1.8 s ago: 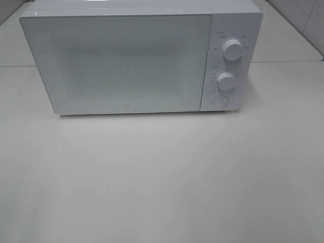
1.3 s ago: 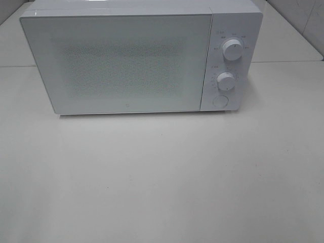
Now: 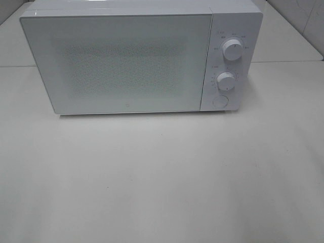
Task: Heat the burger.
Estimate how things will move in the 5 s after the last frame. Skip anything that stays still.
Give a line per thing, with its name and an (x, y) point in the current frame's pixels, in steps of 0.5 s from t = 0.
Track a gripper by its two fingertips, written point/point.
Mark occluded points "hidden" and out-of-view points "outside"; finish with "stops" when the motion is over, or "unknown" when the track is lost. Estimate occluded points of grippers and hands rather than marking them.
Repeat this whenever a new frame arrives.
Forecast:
black robot gripper: outside outside outside (255, 87)/(258, 83) (249, 93)/(251, 88) (243, 98)/(245, 94) (237, 104)/(238, 100) (234, 114)/(234, 110) (230, 115)/(230, 112) (224, 106)/(225, 103) (220, 104)/(220, 101)

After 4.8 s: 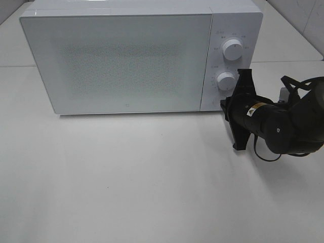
white microwave door: (123, 65) (123, 65) (123, 65) (111, 86) (88, 107) (79, 113) stops
black robot gripper: (221, 104)/(222, 101) (217, 103)/(218, 100) (217, 102)/(218, 99) (215, 102)/(216, 99) (216, 102)/(216, 98) (217, 98)/(217, 94) (221, 95)/(221, 92) (216, 98)/(217, 95) (209, 105)/(211, 102) (202, 110)/(204, 106) (205, 108)/(205, 102)

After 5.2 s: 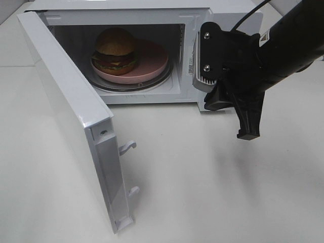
pink plate: (130, 62) (130, 62) (130, 62) (130, 62) (130, 62) (130, 62) (130, 62) (130, 62) (130, 62) (133, 64) (136, 67)
burger: (115, 52) (115, 52) (115, 52) (115, 52) (115, 52) (115, 52) (115, 52) (115, 52) (115, 52) (117, 54) (120, 56)
black robot gripper: (206, 107)/(206, 100) (226, 116)/(223, 96) (246, 125)/(240, 91) (219, 116)/(214, 83) (182, 104)/(177, 74) (163, 97)/(160, 68) (149, 95)/(147, 67) (139, 93)/(138, 67) (136, 91)/(136, 72) (137, 91)/(137, 77) (137, 92)/(137, 82)

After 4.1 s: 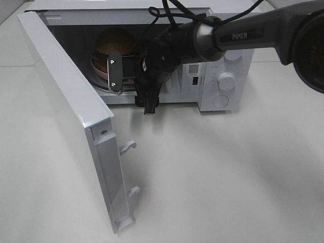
pink plate: (130, 62) (133, 65) (137, 68) (140, 70) (142, 71) (139, 71) (137, 72) (135, 72) (140, 75) (159, 80) (182, 93)
burger: (115, 52) (118, 54) (121, 57) (124, 60) (126, 61) (124, 61) (122, 61) (121, 61) (125, 65) (143, 69) (165, 80)
black robot gripper: (136, 90)/(136, 73) (137, 91)/(137, 78) (137, 92)/(137, 83) (138, 93)/(138, 88) (139, 94)/(139, 88) (142, 94)/(141, 89) (147, 95)/(146, 90) (152, 95)/(151, 90) (164, 99)/(163, 94) (189, 107)/(187, 102) (216, 122)/(214, 117)

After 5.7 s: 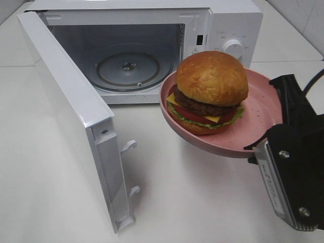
pink plate: (224, 112) (289, 116) hidden hidden hidden hidden hidden hidden (323, 173) stops
burger: (208, 93) (273, 93) hidden hidden hidden hidden hidden hidden hidden hidden hidden
black robot gripper: (255, 154)/(252, 147) (314, 167)/(310, 153) outside outside outside outside (323, 187)/(323, 177) (323, 185)/(323, 172) (309, 178)/(323, 162) (292, 152)/(309, 149) (297, 163)/(306, 159)

